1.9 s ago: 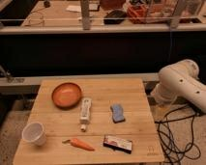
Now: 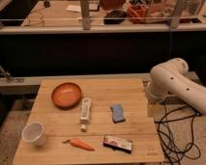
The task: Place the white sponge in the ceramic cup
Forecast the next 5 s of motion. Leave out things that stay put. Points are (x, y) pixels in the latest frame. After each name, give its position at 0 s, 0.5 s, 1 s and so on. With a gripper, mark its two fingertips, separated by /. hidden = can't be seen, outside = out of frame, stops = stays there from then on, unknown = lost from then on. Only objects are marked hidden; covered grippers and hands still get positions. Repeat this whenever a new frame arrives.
robot's right gripper: (151, 116)/(144, 94) (136, 111)/(128, 91) (129, 113)/(122, 94) (125, 116)/(120, 98) (122, 119)/(117, 102) (121, 118)/(117, 103) (118, 111)/(117, 106) (112, 103)/(111, 102) (107, 110)/(105, 99) (107, 112)/(106, 94) (104, 111)/(104, 93)

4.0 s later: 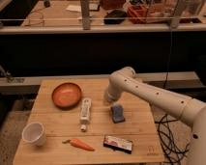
robot's right gripper: (107, 110)/(105, 99) (107, 112)/(106, 94) (104, 111)/(104, 93) (110, 115)/(113, 98) (111, 116)/(115, 101) (111, 112)/(114, 101) (110, 115)/(115, 100) (101, 110)/(104, 102) (106, 113)/(111, 99) (106, 112)/(113, 98) (106, 113)/(114, 101)

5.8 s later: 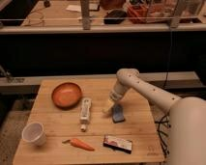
robot's right gripper: (106, 111)/(114, 101) (105, 110)/(114, 101) (104, 109)/(114, 100) (104, 108)/(116, 99) (103, 109)/(117, 100) (109, 110)/(124, 102) (112, 112)/(128, 105) (114, 117)/(127, 112) (117, 116)/(124, 113) (120, 114)/(121, 114) (122, 114)/(123, 113)

